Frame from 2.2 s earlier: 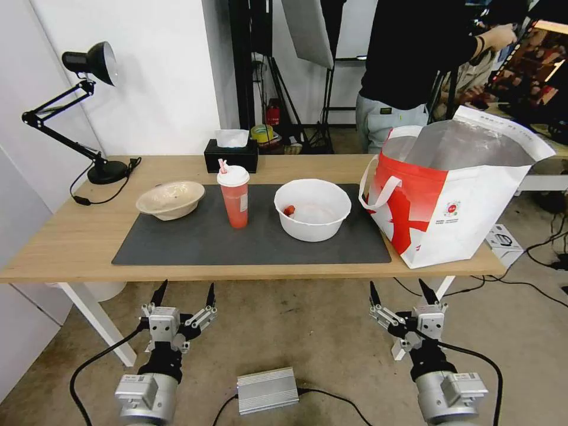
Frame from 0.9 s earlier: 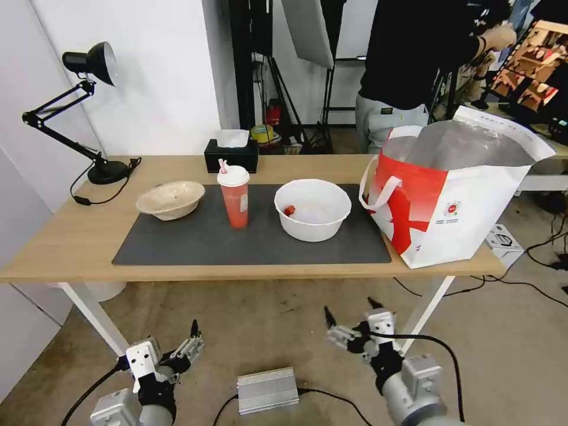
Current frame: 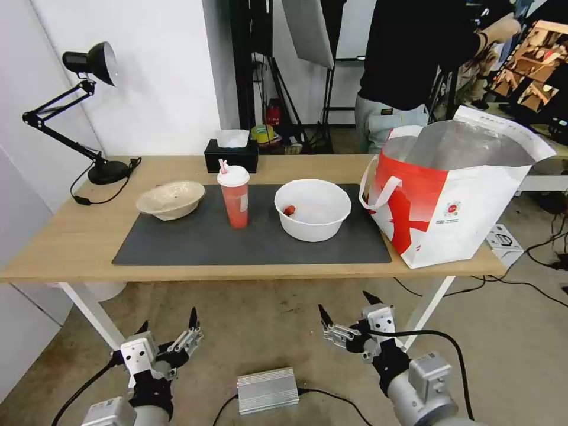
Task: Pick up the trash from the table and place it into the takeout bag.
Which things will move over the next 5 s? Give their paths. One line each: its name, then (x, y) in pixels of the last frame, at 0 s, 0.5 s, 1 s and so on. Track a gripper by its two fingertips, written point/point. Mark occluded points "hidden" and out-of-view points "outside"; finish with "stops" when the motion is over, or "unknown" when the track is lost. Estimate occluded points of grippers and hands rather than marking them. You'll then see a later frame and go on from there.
robot's left gripper: (145, 326)/(195, 310) (155, 312)/(205, 301) (153, 304)/(203, 294) (150, 301)/(201, 291) stops
robot's right gripper: (366, 293)/(321, 307) (364, 286)/(319, 301) (366, 270)/(319, 285) (369, 255)/(321, 270) (367, 233)/(319, 249) (359, 200)/(316, 222) (347, 171)/(309, 198) (330, 171)/(300, 202) (321, 171)/(300, 206) (316, 174)/(302, 212) (312, 173)/(303, 212)

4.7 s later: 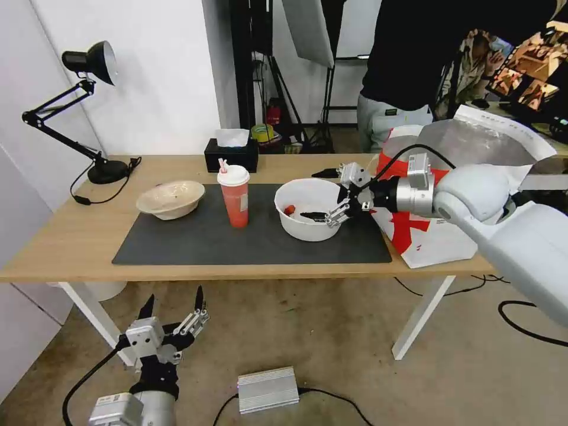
robot's right gripper: (315, 175)/(303, 214) (313, 176)/(304, 214) (316, 200)/(307, 235) (320, 201)/(311, 232) (322, 197)/(314, 228) (320, 204)/(314, 236) (317, 210)/(311, 242) (316, 212)/(311, 243) (311, 219)/(307, 241) (310, 231)/(309, 236) (309, 234)/(309, 234)

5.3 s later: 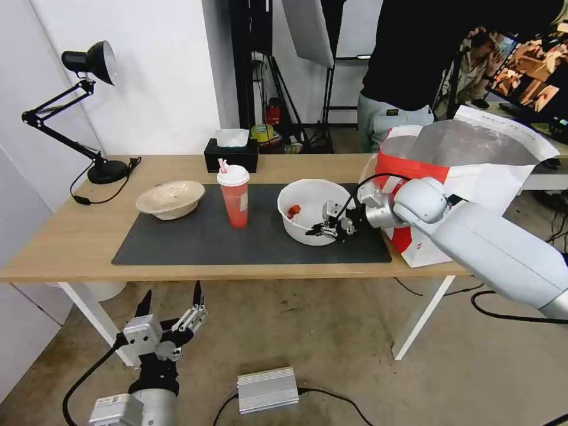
white plastic bowl: (316, 211) (310, 196) (307, 185) (305, 173) (303, 163) (304, 148) (310, 124) (320, 102) (336, 94) (346, 94) (356, 95)
robot's right gripper: (308, 233)/(308, 233) (303, 208)/(303, 208) (301, 202)/(301, 202) (298, 187)/(298, 187) (298, 176)/(298, 176) (298, 162)/(298, 162) (306, 135)/(306, 135) (317, 113)/(317, 113) (334, 105)/(334, 105) (345, 108)/(345, 108) (349, 106)/(349, 106)

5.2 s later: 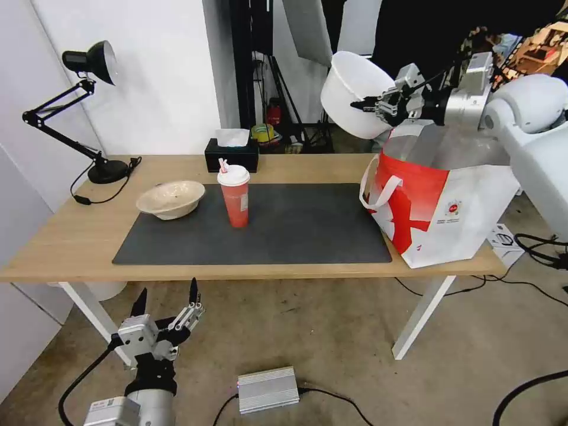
white plastic bowl: (359, 95) (372, 100) (385, 105) (398, 101) (410, 89) (414, 87) (425, 102) (426, 117) (422, 122) (419, 126) (420, 146)
robot's right gripper: (356, 104)/(356, 104) (366, 108)/(366, 108) (380, 113)/(380, 113) (393, 116)/(392, 116) (403, 95)/(403, 96) (409, 92)/(408, 92) (421, 111)/(421, 111) (420, 127)/(420, 128) (413, 137)/(413, 137) (412, 129)/(412, 130) (416, 124)/(411, 128)

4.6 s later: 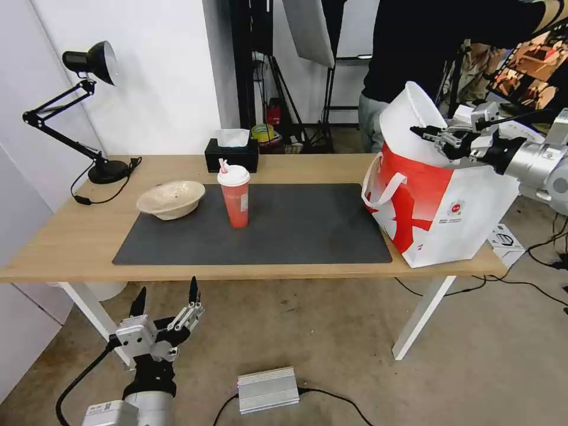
white plastic bowl: (418, 127) (420, 150) hidden hidden hidden hidden hidden hidden hidden hidden hidden
robot's left gripper: (144, 292)/(195, 280) (141, 293)/(193, 280) (139, 292)/(191, 279) (138, 291)/(191, 278) (136, 289)/(189, 276) (132, 288)/(186, 275) (128, 287)/(183, 274) (130, 287)/(185, 274) (134, 289)/(188, 276) stops
robot's right gripper: (413, 129)/(413, 129) (417, 123)/(409, 129) (429, 116)/(407, 134) (435, 112)/(408, 136) (434, 95)/(403, 118) (442, 91)/(397, 103) (432, 175)/(385, 174) (413, 224)/(367, 224) (403, 256)/(355, 257) (402, 277)/(355, 278) (406, 271)/(358, 270)

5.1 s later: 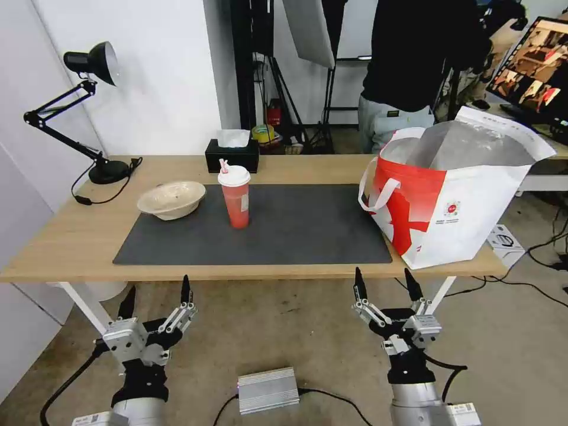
robot's right gripper: (406, 271)/(358, 270) (405, 273)/(358, 272) (390, 255)/(343, 262) (340, 230)/(301, 254) (316, 235)/(279, 264) (296, 226)/(259, 253) (287, 219)/(251, 243) (277, 214)/(242, 235) (268, 208)/(233, 228) (256, 200)/(219, 217) (264, 200)/(226, 214)

